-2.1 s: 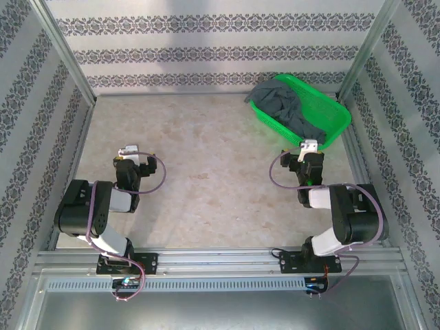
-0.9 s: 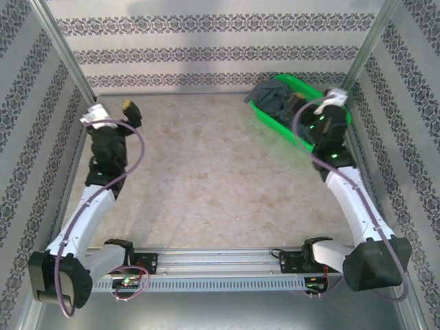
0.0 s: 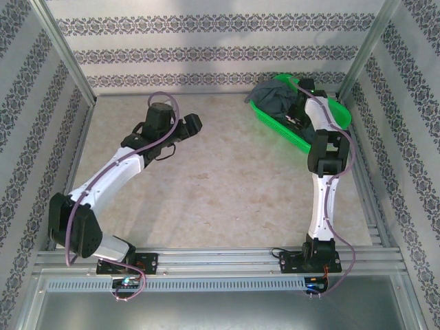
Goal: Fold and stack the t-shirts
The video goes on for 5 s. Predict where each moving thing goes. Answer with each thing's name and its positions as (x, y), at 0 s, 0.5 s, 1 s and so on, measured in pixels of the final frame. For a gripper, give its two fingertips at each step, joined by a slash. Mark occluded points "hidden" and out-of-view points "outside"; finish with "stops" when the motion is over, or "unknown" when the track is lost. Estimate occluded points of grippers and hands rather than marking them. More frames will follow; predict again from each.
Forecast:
dark grey t-shirt: (283, 109) (289, 89) (240, 129) (190, 169) (193, 167) (196, 165) (192, 166) (183, 167) stops
robot's left gripper: (181, 130)/(198, 123) (171, 134)/(188, 126) (141, 138)/(160, 127) (140, 162)/(156, 150) (177, 198)/(188, 183) (174, 188)/(175, 188) (134, 183)/(134, 183) (112, 182)/(124, 170) (139, 212)/(147, 199) (149, 205)/(155, 197) (146, 200)/(146, 199)
robot's right gripper: (291, 123)/(296, 126) (307, 63)/(307, 63) (209, 68)/(211, 68) (200, 138)/(214, 140) (235, 158)/(248, 163) (241, 156)/(242, 156) (248, 150)/(248, 150) (239, 151)/(239, 151) (233, 157)/(236, 157) (237, 158)/(239, 158) (236, 156)/(243, 158)

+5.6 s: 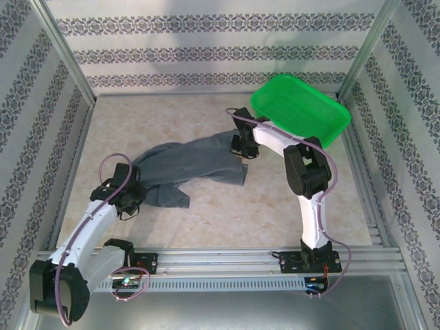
dark grey t-shirt: (184, 168) (186, 167) (184, 166) (180, 168) (178, 170) (180, 169) (195, 160) (207, 150) (200, 137) (197, 145) (194, 149)
green plastic basket: (300, 112) (300, 112) (300, 112) (300, 112) (300, 112) (301, 112) (313, 112) (323, 112) stops
robot's left gripper: (140, 197)/(140, 197) (130, 183)/(130, 182) (120, 166)/(120, 166) (109, 173)/(109, 173) (108, 175)/(108, 175) (110, 176)/(110, 176) (132, 177)/(133, 177) (150, 166)/(150, 165) (125, 115)/(125, 115) (88, 110)/(88, 110) (136, 128)/(136, 128)
robot's right gripper: (239, 155)/(240, 155) (251, 128)/(251, 129) (240, 144)/(250, 147) (254, 146)/(265, 150) (247, 152)/(258, 156) (248, 152)/(250, 152) (262, 120)/(263, 120) (281, 119)/(281, 119) (292, 79)/(292, 80) (311, 88)/(311, 89) (256, 95)/(256, 95)

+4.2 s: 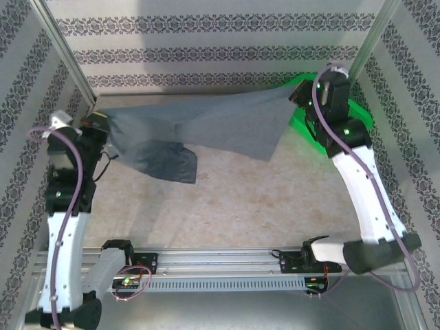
dark grey t-shirt: (196, 129) (198, 155) (183, 115) (167, 81) (182, 152) (180, 157) (183, 156) (198, 152) stops
robot's left gripper: (101, 115)/(101, 115) (121, 122)/(121, 122) (121, 93)/(121, 93) (78, 66)/(78, 65) (123, 197)/(127, 184) (130, 197)/(134, 186) (138, 176)/(143, 165) (156, 156)/(162, 146) (139, 195)/(150, 182) (149, 228)/(158, 218) (152, 213)/(152, 213)
robot's right gripper: (304, 85)/(305, 85) (285, 92)/(285, 92) (260, 66)/(261, 66) (295, 43)/(295, 43) (275, 156)/(287, 165) (250, 149)/(259, 152) (252, 152)/(260, 155) (277, 166)/(285, 171) (271, 151)/(282, 157) (276, 168)/(288, 174) (281, 174)/(292, 181)

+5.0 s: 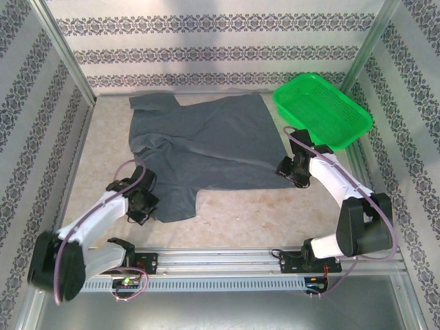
dark grey t-shirt: (201, 150) (197, 156) (197, 158) (199, 162) (202, 162) (206, 156) (207, 150) stops
robot's left gripper: (151, 213)/(152, 213) (137, 225)/(137, 225) (139, 227)/(139, 227) (139, 226)/(139, 226) (141, 221)/(141, 221) (147, 171)/(147, 171) (136, 155)/(136, 155) (137, 150)/(138, 150) (134, 154)/(139, 146) (126, 184)/(133, 174) (131, 195)/(135, 190)
robot's right gripper: (281, 175)/(292, 181) (287, 186)/(296, 193) (283, 196)/(289, 200) (289, 199)/(289, 200) (290, 207)/(290, 207) (286, 176)/(286, 176) (283, 154)/(283, 154) (283, 155)/(284, 155) (281, 149)/(288, 154) (284, 165)/(296, 173) (280, 176)/(290, 183)

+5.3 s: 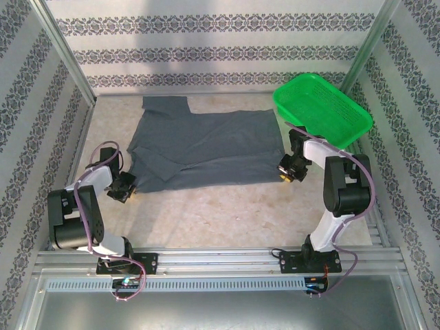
dark grey t-shirt: (207, 148) (206, 157) (206, 165) (206, 173) stops
robot's left gripper: (132, 192)/(132, 192) (119, 184)/(119, 183) (120, 216)/(120, 215) (132, 203)/(136, 191) (158, 210)/(162, 200) (163, 199)/(163, 198) (173, 174)/(173, 174) (183, 170)/(183, 170) (178, 168)/(187, 161) (147, 183)/(151, 177) (145, 187)/(149, 181)
robot's right gripper: (285, 178)/(285, 178) (288, 180)/(288, 181) (289, 210)/(290, 211) (269, 183)/(279, 190) (249, 173)/(258, 180) (247, 168)/(256, 174) (247, 168)/(256, 174) (248, 168)/(257, 174) (265, 170)/(271, 175) (278, 181)/(284, 185) (283, 175)/(288, 178)

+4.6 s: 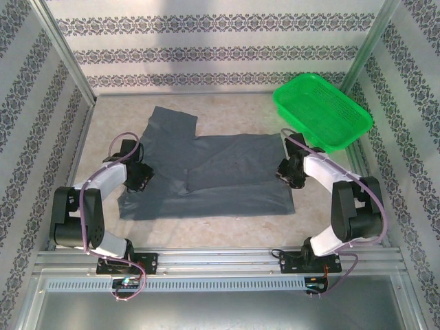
dark grey t-shirt: (206, 173) (206, 173) (206, 173) (206, 173) (199, 177) (191, 183) (189, 185) stops
robot's left gripper: (146, 184)/(150, 178) (145, 187)/(149, 181) (146, 187)/(149, 182) (145, 187)/(148, 183) (143, 189)/(147, 184) (132, 201)/(135, 195) (125, 178)/(130, 169) (129, 140)/(134, 131) (134, 119)/(141, 112) (142, 122)/(148, 117) (147, 124)/(147, 124)
robot's right gripper: (281, 178)/(288, 183) (283, 176)/(288, 179) (283, 178)/(286, 180) (292, 181)/(292, 181) (277, 180)/(288, 184) (261, 200)/(271, 202) (250, 189)/(261, 192) (245, 156)/(256, 161) (246, 146)/(256, 151) (247, 146)/(257, 152) (259, 141)/(269, 147)

